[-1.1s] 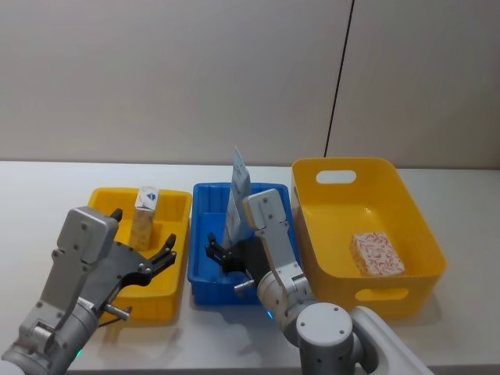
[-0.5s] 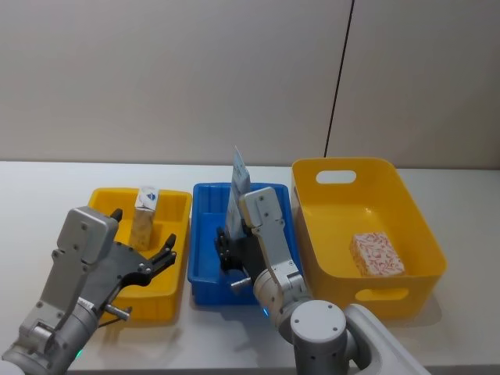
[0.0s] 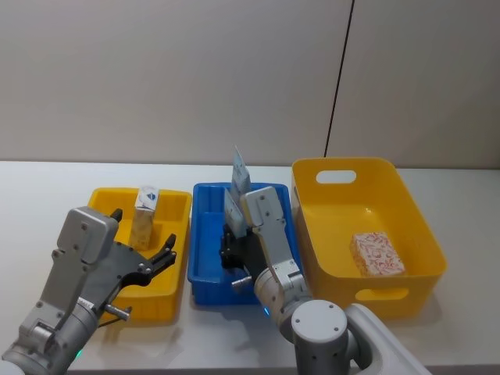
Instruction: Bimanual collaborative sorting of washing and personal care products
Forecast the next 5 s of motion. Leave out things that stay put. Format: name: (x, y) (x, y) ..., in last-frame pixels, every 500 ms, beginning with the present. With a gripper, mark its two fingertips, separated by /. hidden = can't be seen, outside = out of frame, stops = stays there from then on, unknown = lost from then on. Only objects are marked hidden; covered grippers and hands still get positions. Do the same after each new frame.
light blue and white refill pouch: (233, 231) (265, 196) (298, 160) (330, 125) (363, 164) (369, 188) (368, 209) (367, 230) (366, 237) (364, 243) (350, 254)
robot's right gripper: (227, 225)/(235, 222) (241, 190)/(250, 187) (277, 124)/(287, 122) (332, 104)/(343, 104) (366, 142)/(377, 142) (382, 184)/(392, 184) (378, 201)/(388, 200) (367, 202)/(389, 201) (352, 203)/(400, 202) (349, 200)/(399, 198) (340, 164)/(391, 166)

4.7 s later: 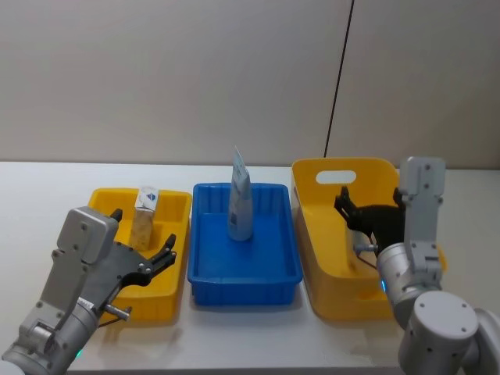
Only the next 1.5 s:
light blue and white refill pouch: (363, 246) (341, 259) stops
robot's right gripper: (344, 187)/(395, 187) (339, 155)/(391, 157) (338, 146)/(390, 149) (338, 145)/(390, 147)

